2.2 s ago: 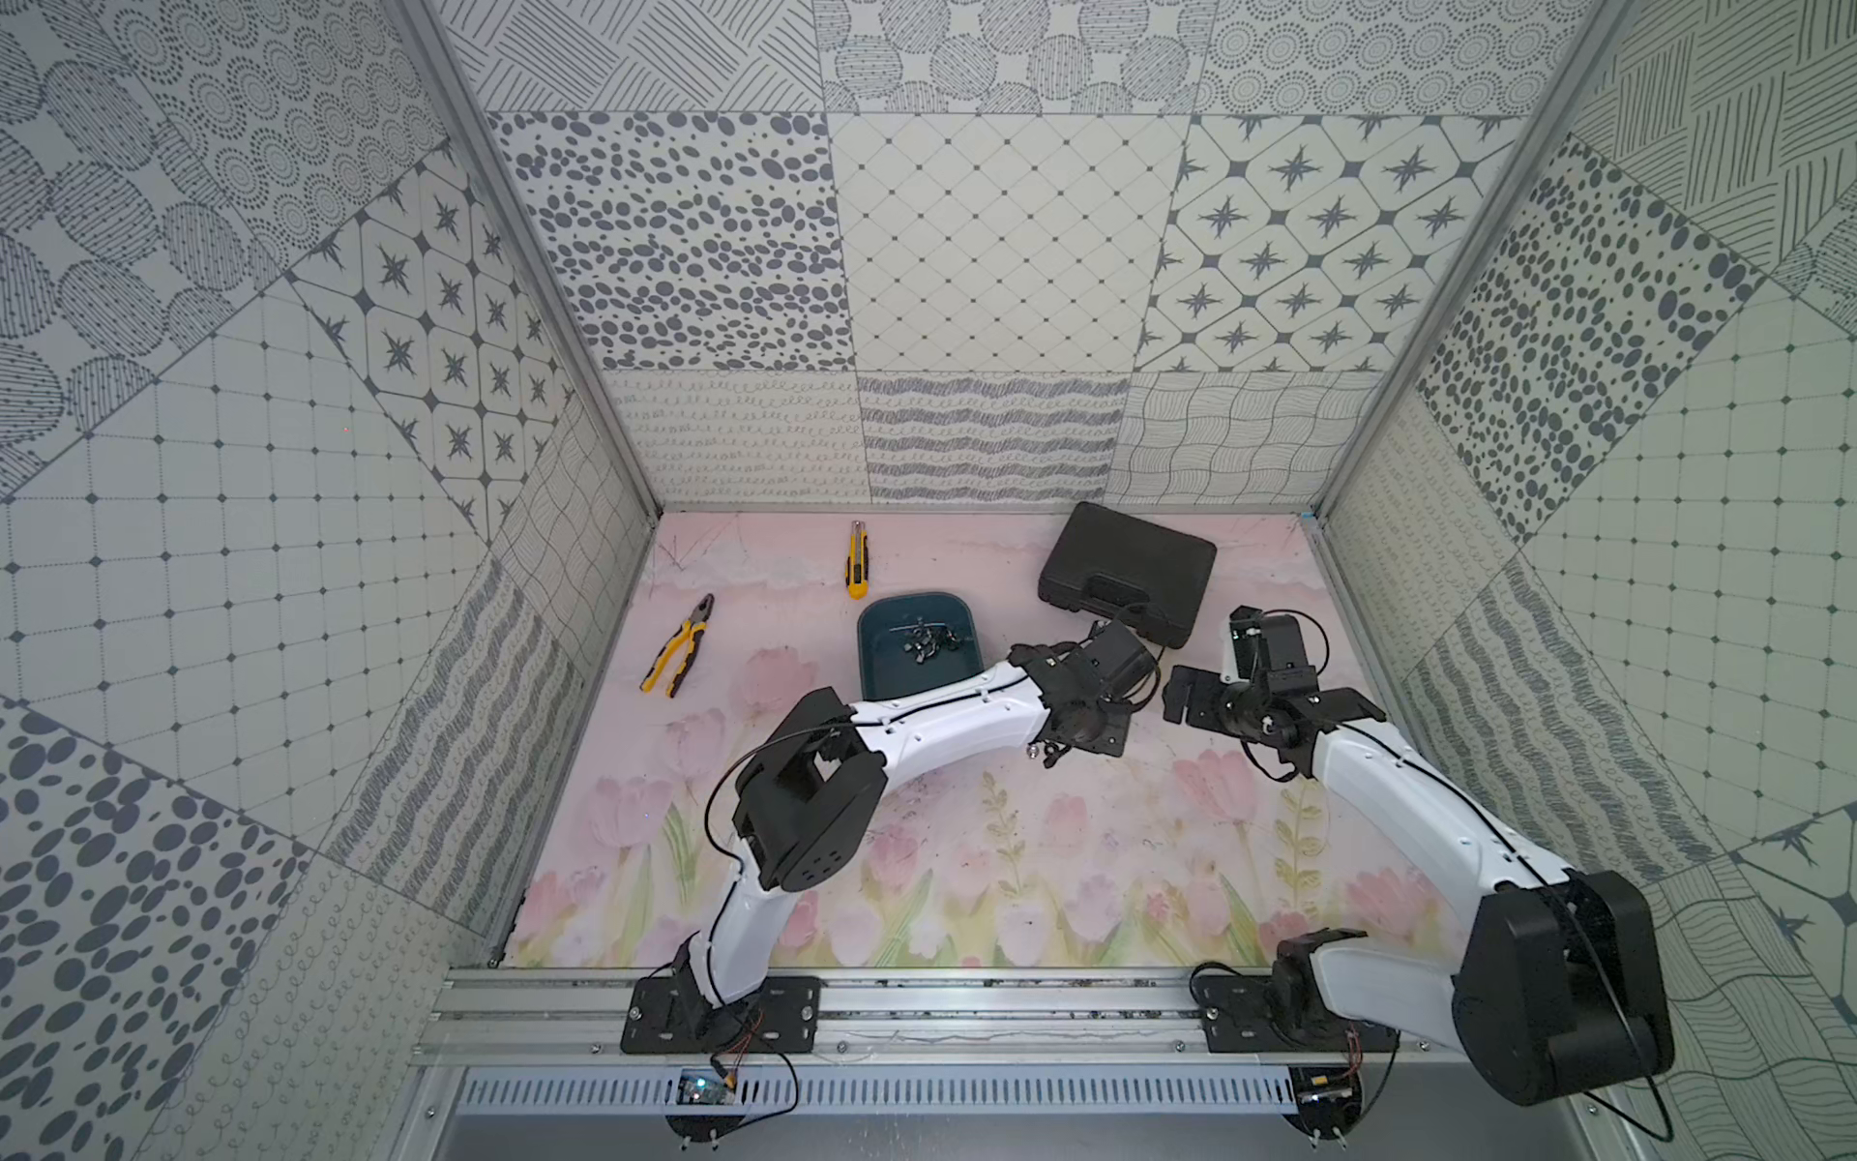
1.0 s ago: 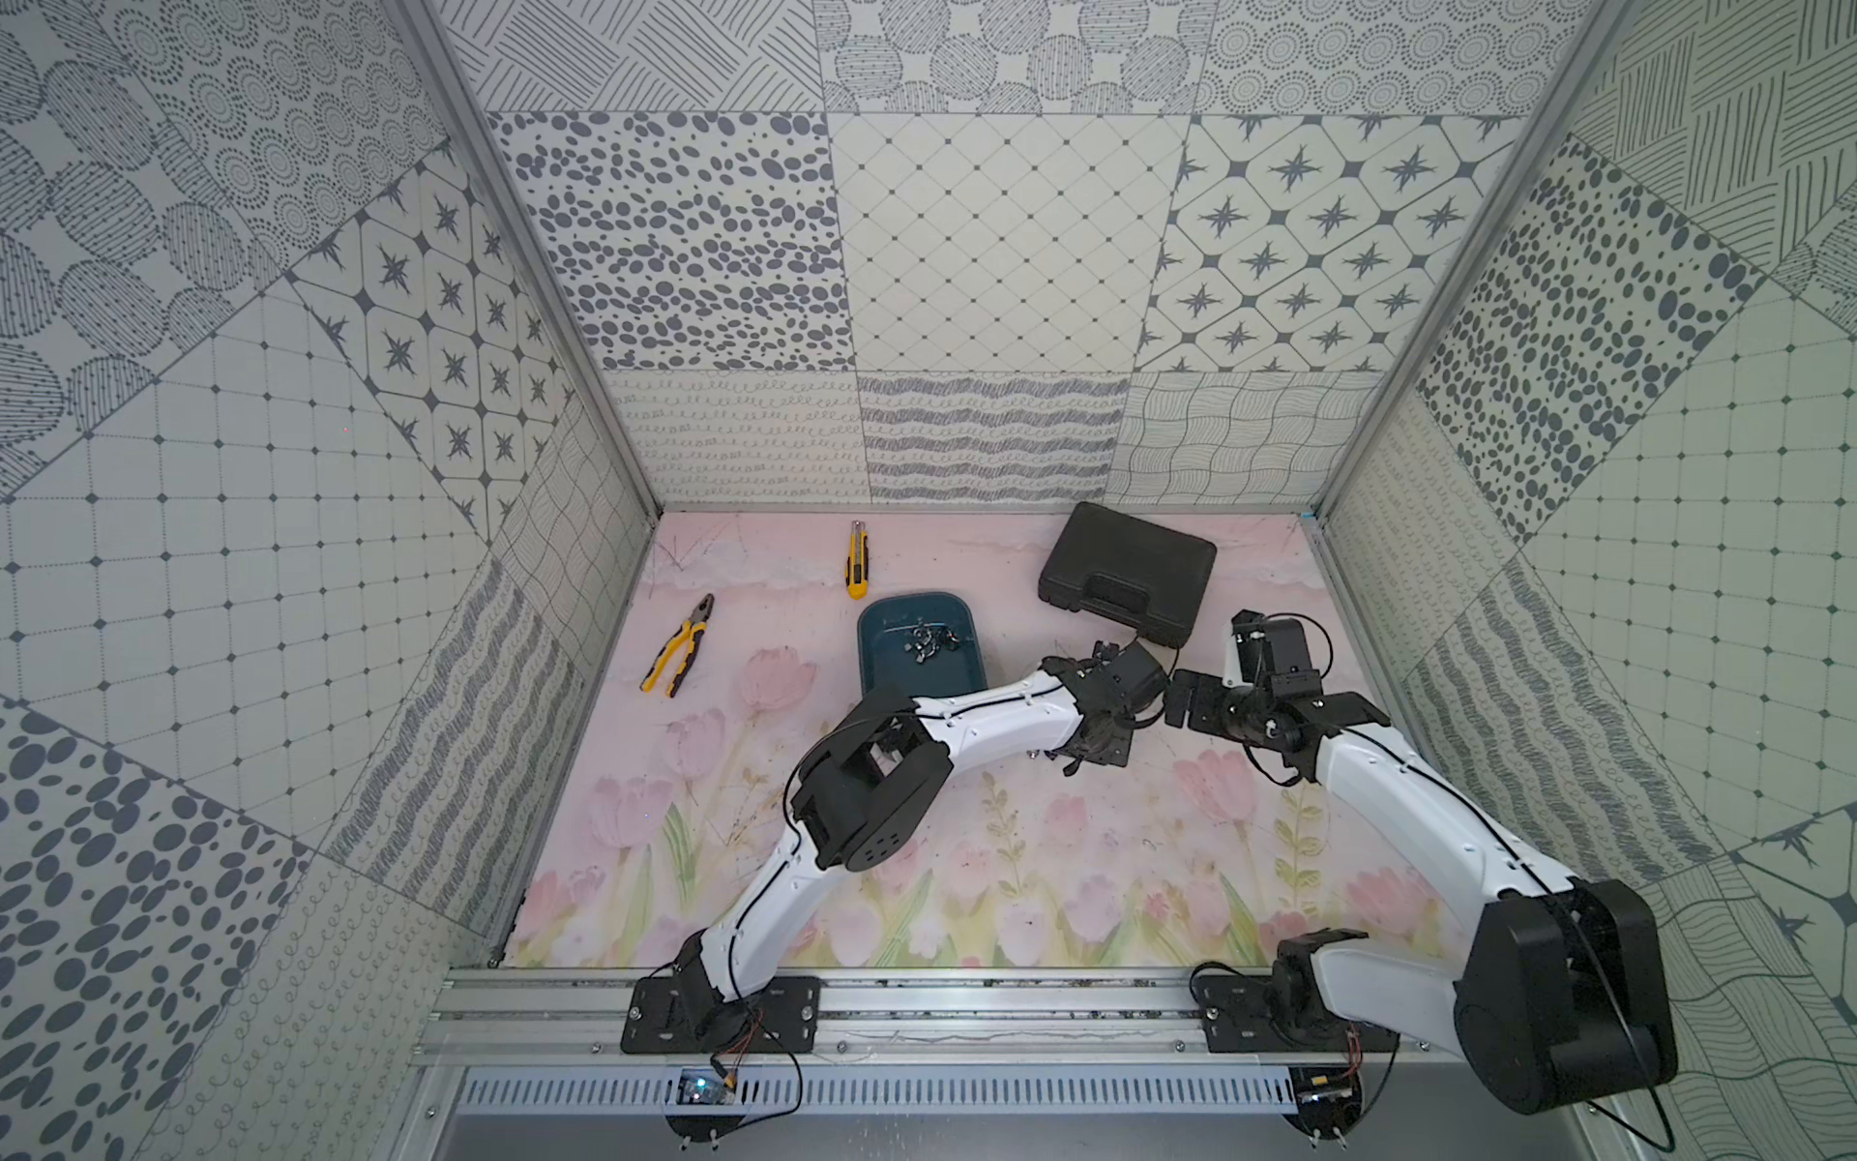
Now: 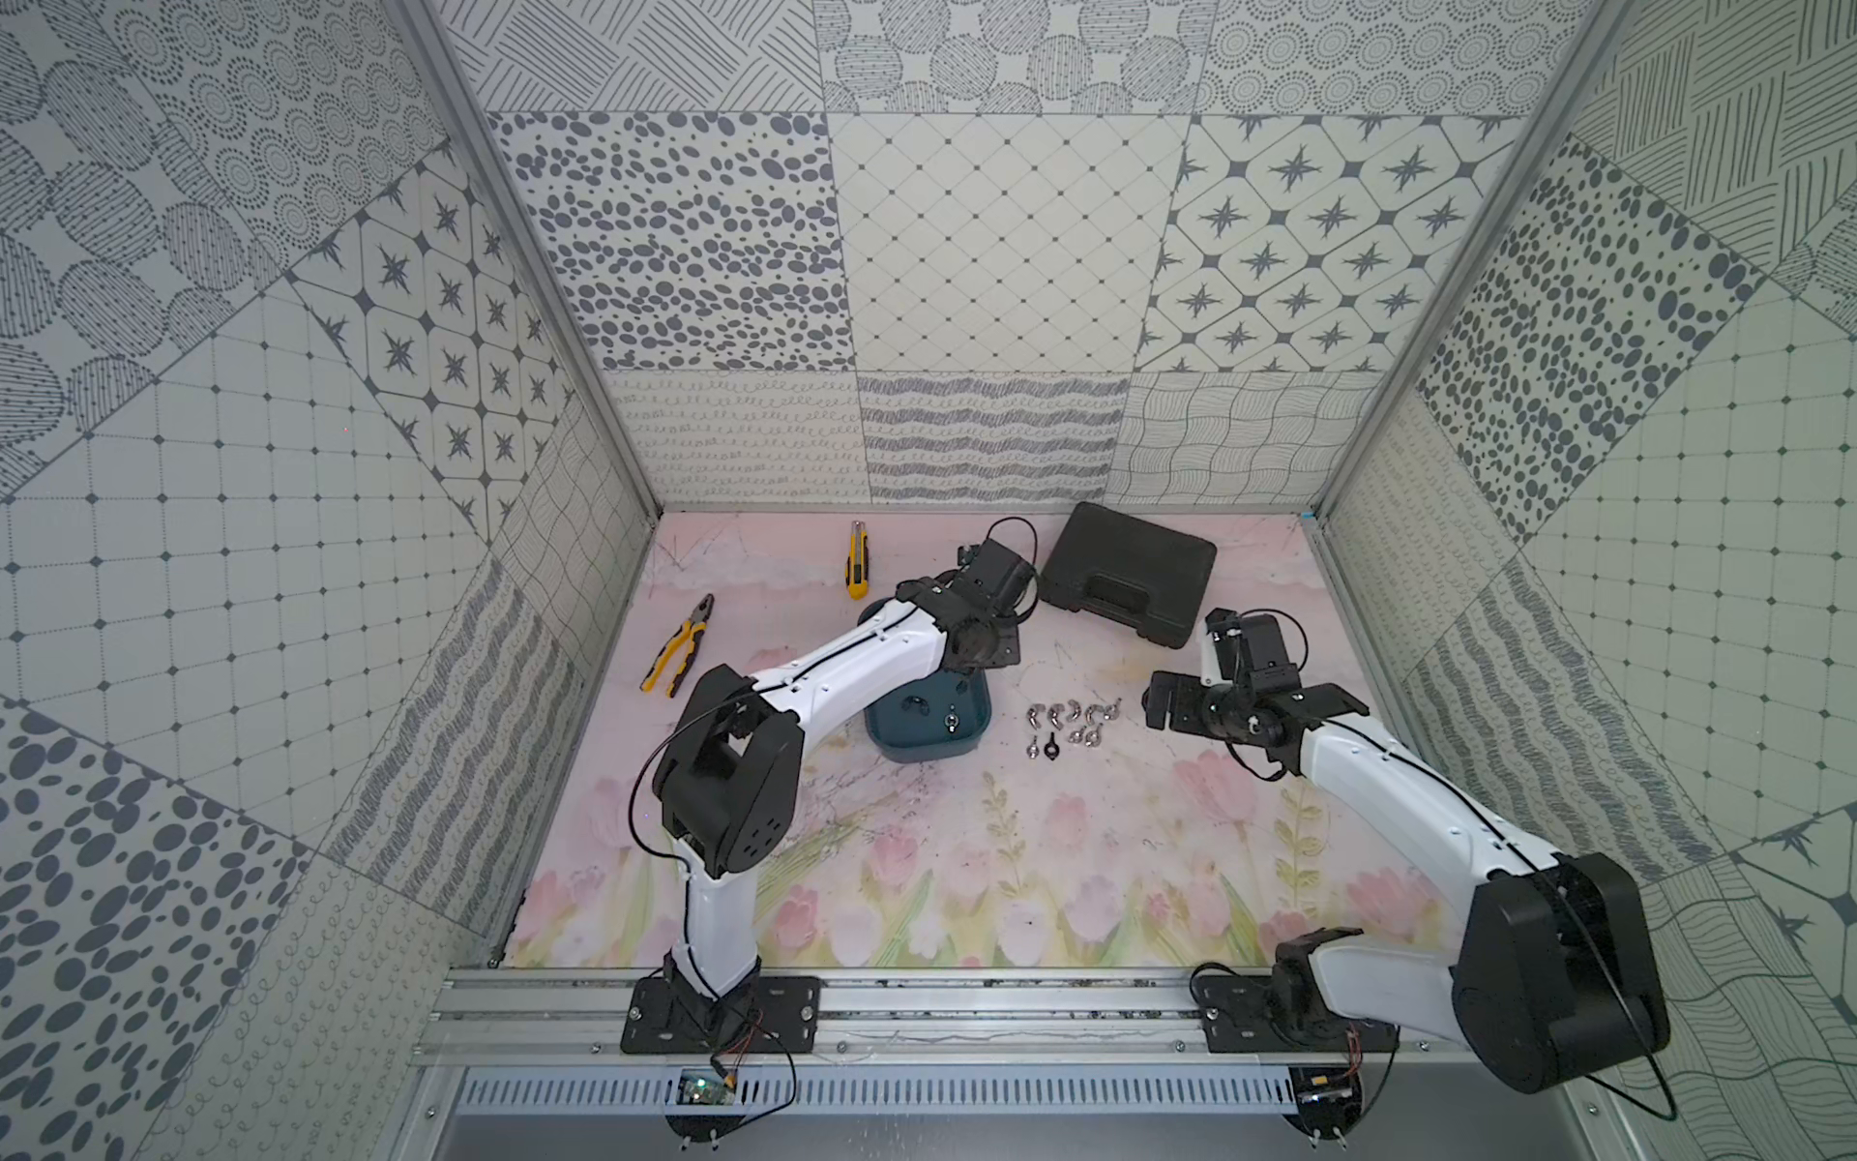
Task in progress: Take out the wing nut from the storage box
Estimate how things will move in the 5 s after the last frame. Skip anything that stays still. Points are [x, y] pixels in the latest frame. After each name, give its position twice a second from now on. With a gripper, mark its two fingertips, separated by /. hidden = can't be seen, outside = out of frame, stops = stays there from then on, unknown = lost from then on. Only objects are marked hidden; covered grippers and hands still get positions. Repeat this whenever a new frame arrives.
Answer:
robot's left gripper: [980, 649]/[997, 647] [907, 635]/[922, 630] [905, 638]/[920, 633] [914, 641]/[926, 637] [909, 639]/[924, 633] [908, 659]/[926, 651] [910, 655]/[927, 646] stops

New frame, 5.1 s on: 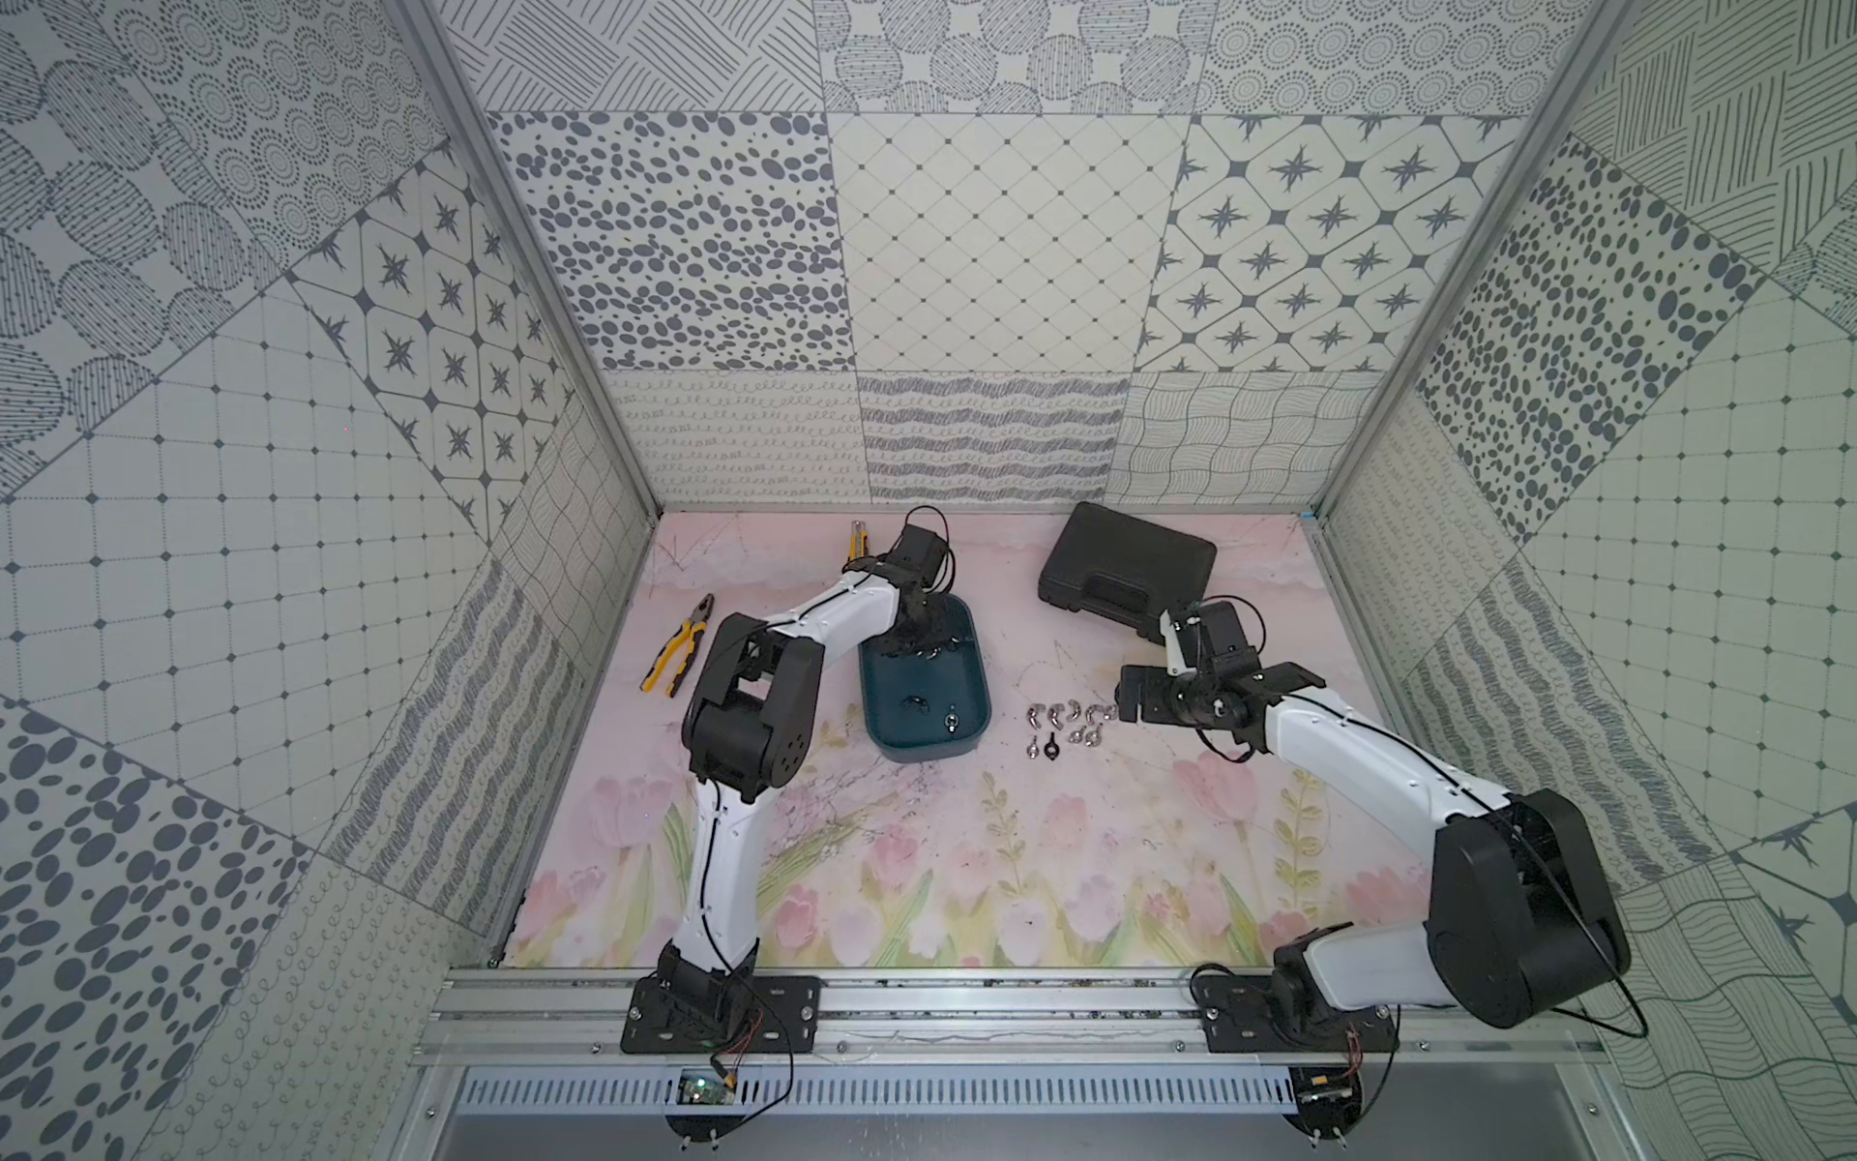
robot's left gripper: [922, 646]/[929, 644] [917, 640]/[924, 639] [997, 669]/[1004, 669] [1114, 731]/[1121, 733] [1121, 751]/[1128, 753] [1116, 745]/[1122, 746] [1109, 735]/[1124, 737] [1045, 660]/[1063, 659] [919, 613]/[934, 610] [903, 630]/[919, 627] [909, 634]/[924, 632]
robot's right gripper: [1117, 694]/[1183, 700] [1116, 693]/[1182, 699] [1149, 684]/[1217, 698] [1180, 686]/[1248, 706] [1187, 694]/[1255, 715] [1183, 697]/[1252, 718] [1182, 695]/[1249, 715] [1158, 699]/[1225, 713] [1124, 697]/[1191, 704] stops

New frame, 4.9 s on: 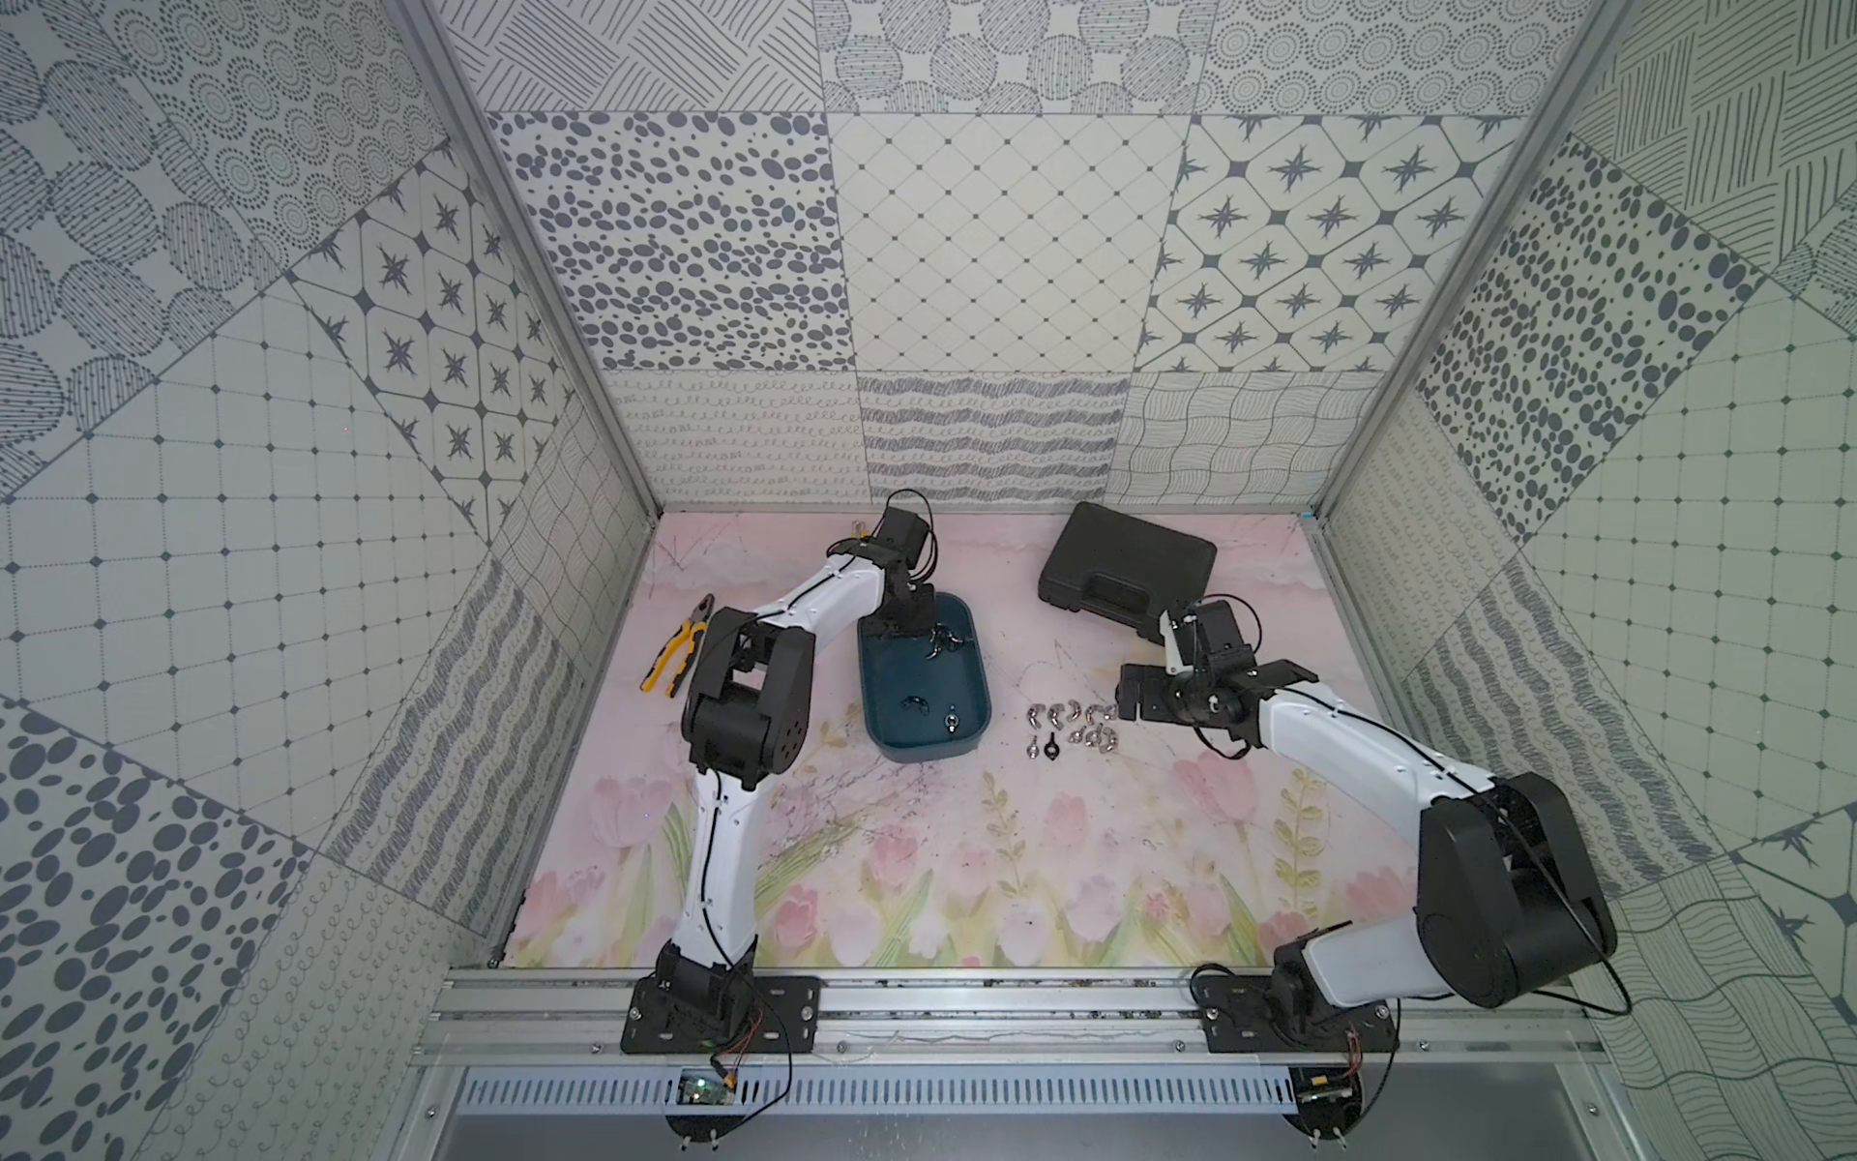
robot's left gripper: [908, 632]/[924, 630] [910, 637]/[921, 636] [912, 641]/[917, 641] [935, 647]/[939, 647] [1009, 716]/[1013, 717] [1028, 782]/[1032, 784] [1032, 785]/[1036, 786] [1030, 773]/[1045, 777] [998, 696]/[1015, 697] [931, 649]/[948, 648] [927, 637]/[941, 634]

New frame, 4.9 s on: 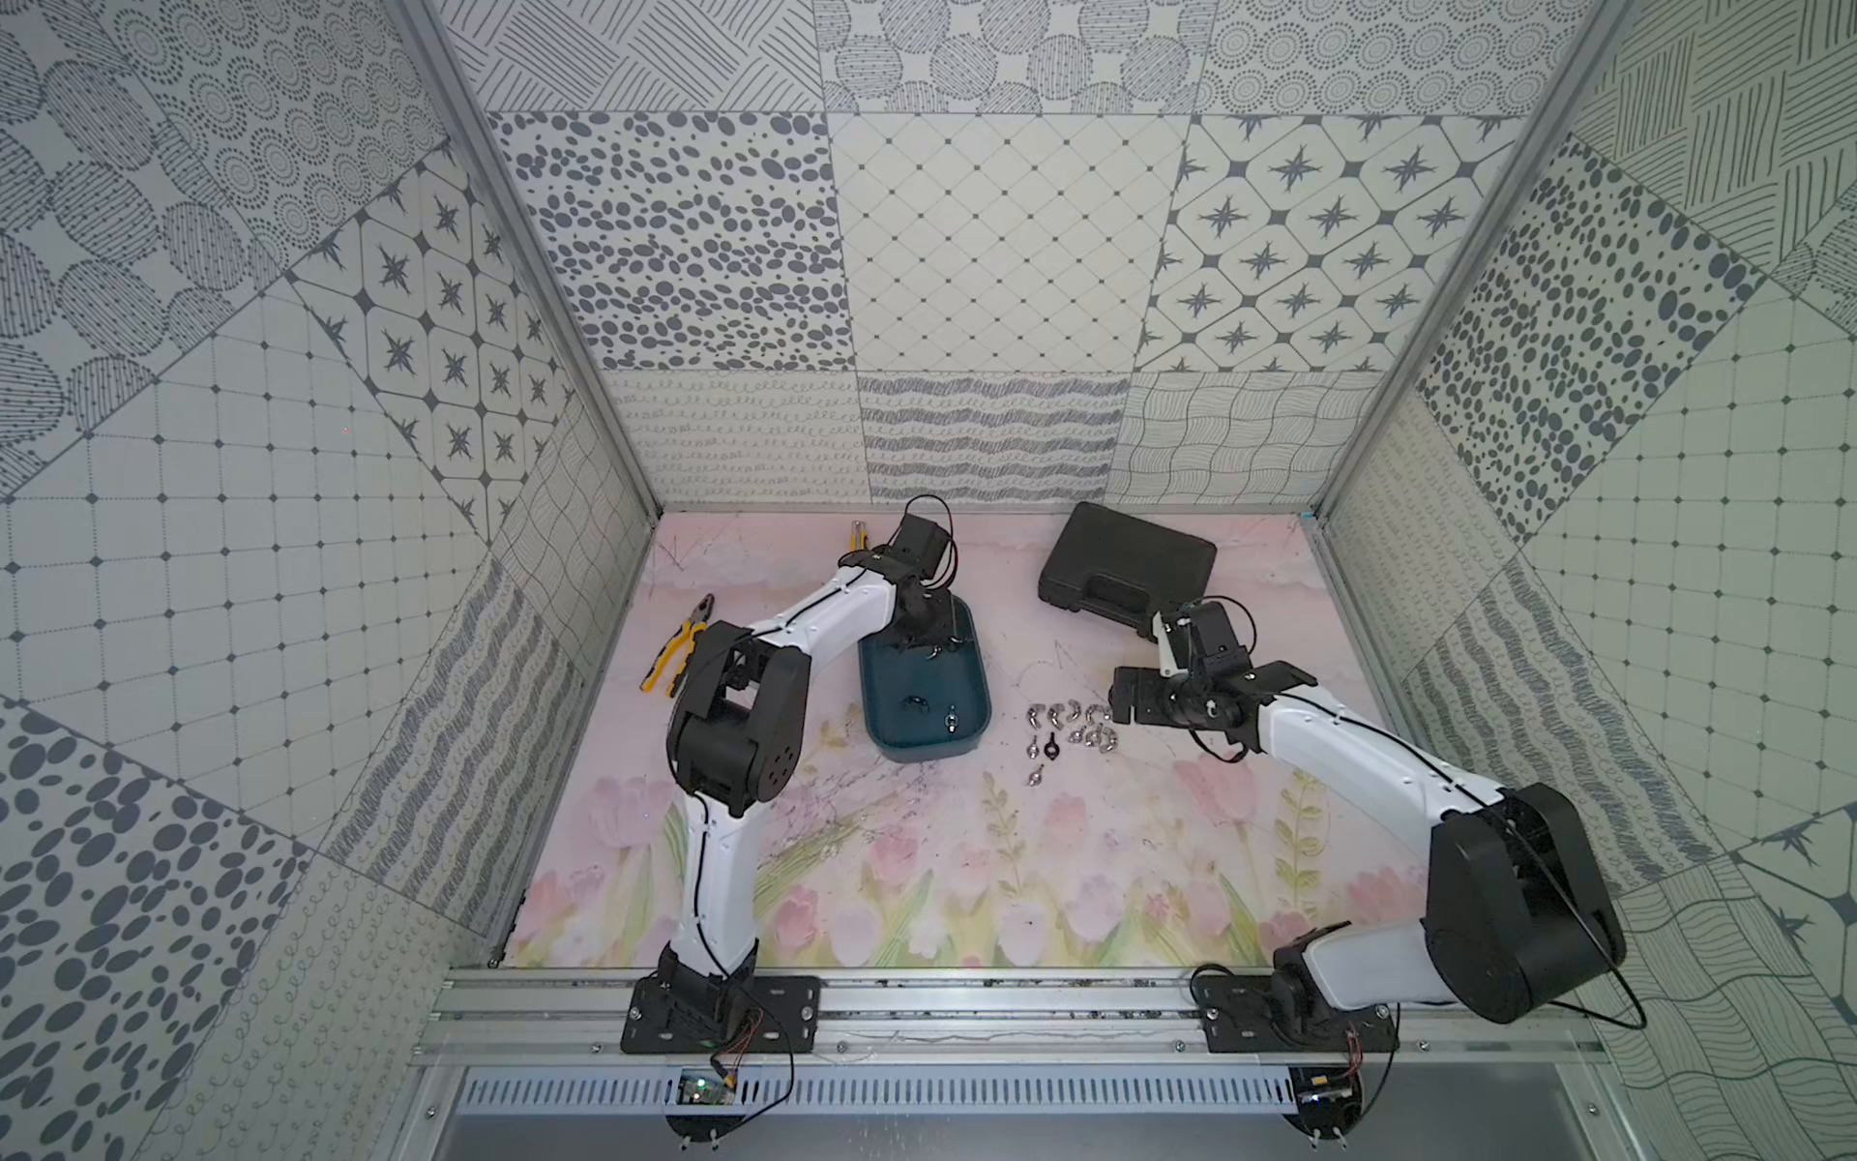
robot's left gripper: [926, 637]/[941, 635] [934, 643]/[946, 641] [939, 647]/[947, 645] [928, 659]/[942, 657] [933, 656]/[941, 655] [933, 650]/[938, 650] [951, 634]/[956, 634] [1027, 709]/[1033, 711] [1058, 770]/[1064, 772] stops

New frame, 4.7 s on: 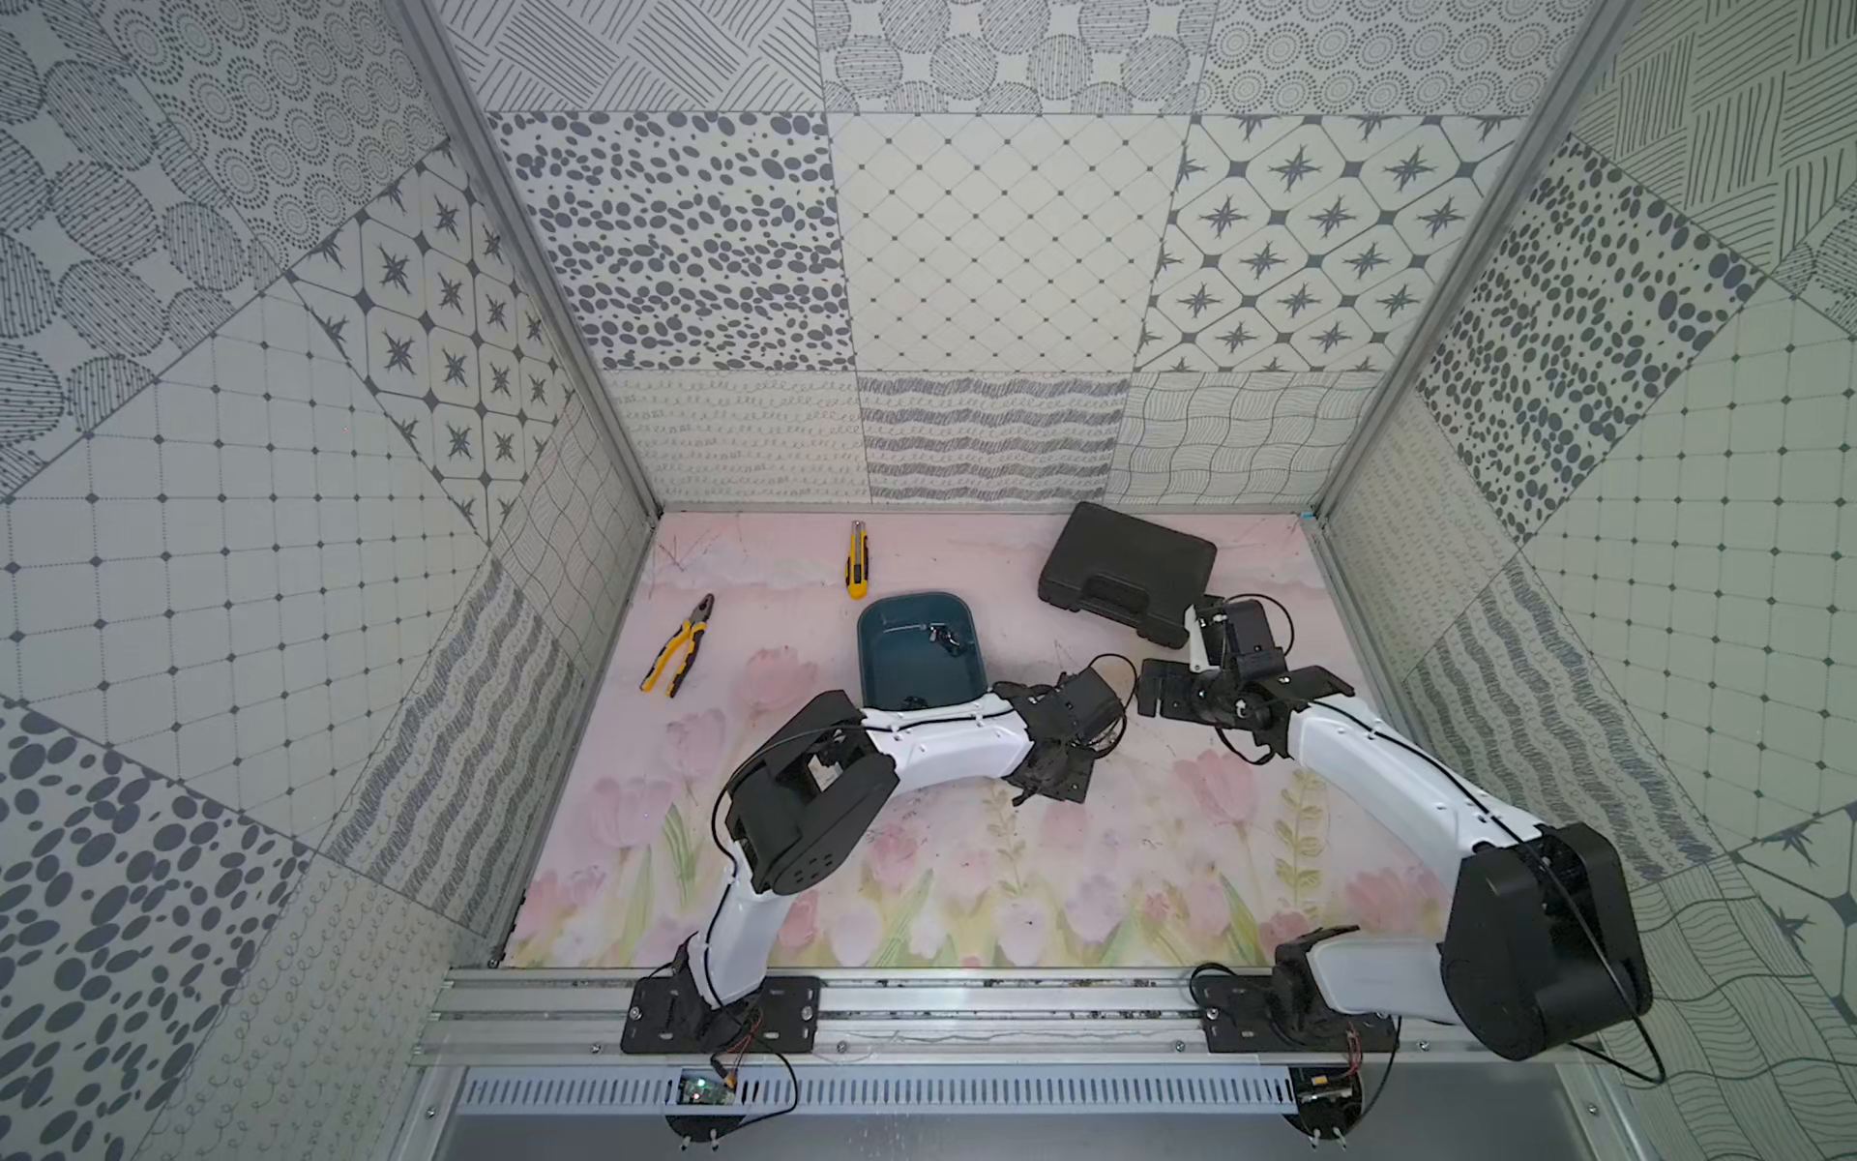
robot's left gripper: [1056, 779]/[1063, 782] [1060, 756]/[1076, 760] [963, 656]/[981, 655] [919, 616]/[932, 611] [925, 633]/[935, 629] [924, 635]/[935, 630] [933, 625]/[944, 620] [933, 630]/[943, 626] [930, 636]/[934, 634] [935, 637]/[939, 636] [1033, 685]/[1038, 685]
robot's right gripper: [1137, 687]/[1205, 697] [1136, 687]/[1203, 697] [1125, 686]/[1192, 694] [1106, 689]/[1173, 693] [1103, 690]/[1168, 694] [1100, 690]/[1166, 693] [1096, 690]/[1161, 693] [1096, 690]/[1161, 693] [1095, 689]/[1161, 692] [1095, 689]/[1160, 693] [1120, 686]/[1187, 694]

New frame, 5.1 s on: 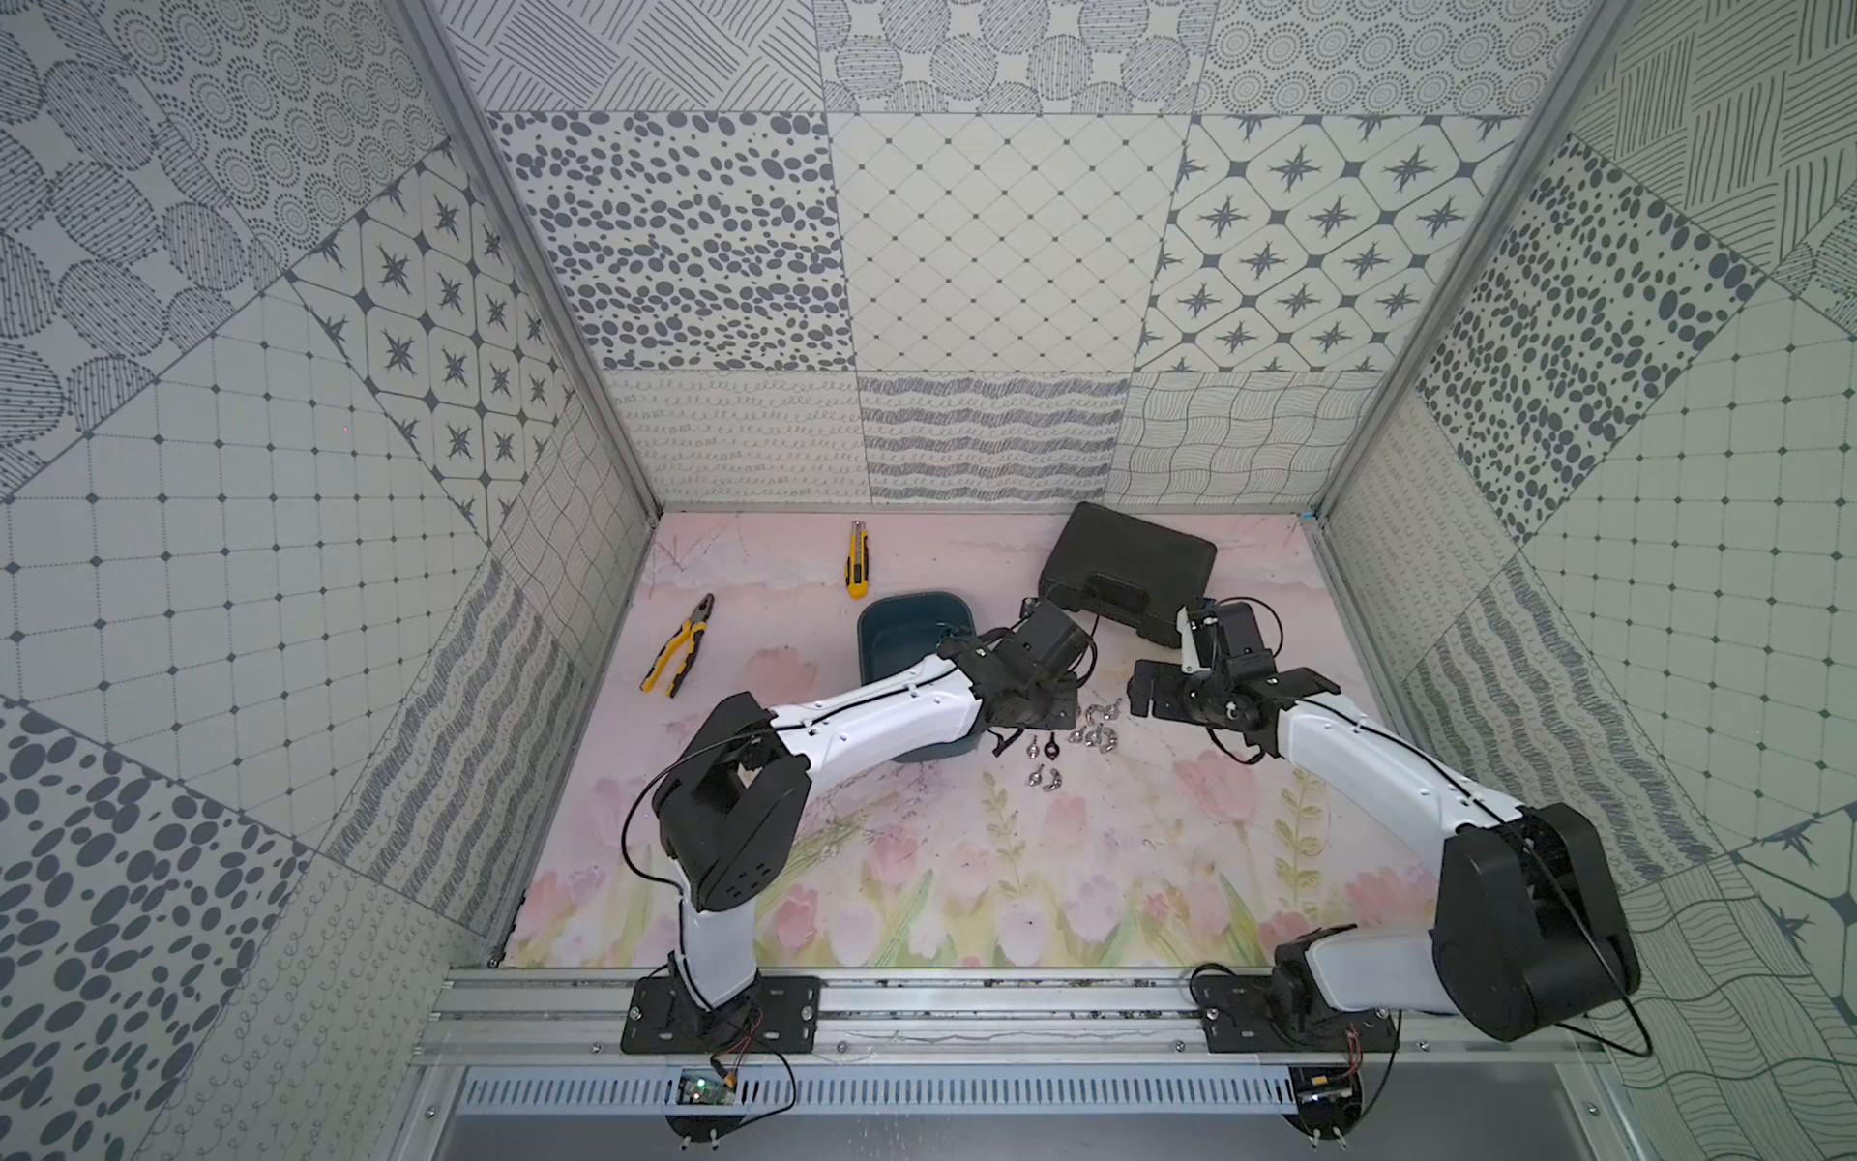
robot's left gripper: [1049, 703]/[1054, 703] [1084, 763]/[1089, 764] [1083, 771]/[1088, 771] [1077, 764]/[1090, 766] [1045, 694]/[1061, 694] [943, 636]/[958, 631] [941, 631]/[956, 626] [938, 639]/[952, 635] [929, 644]/[943, 641] [938, 649]/[953, 645] [941, 659]/[956, 656]

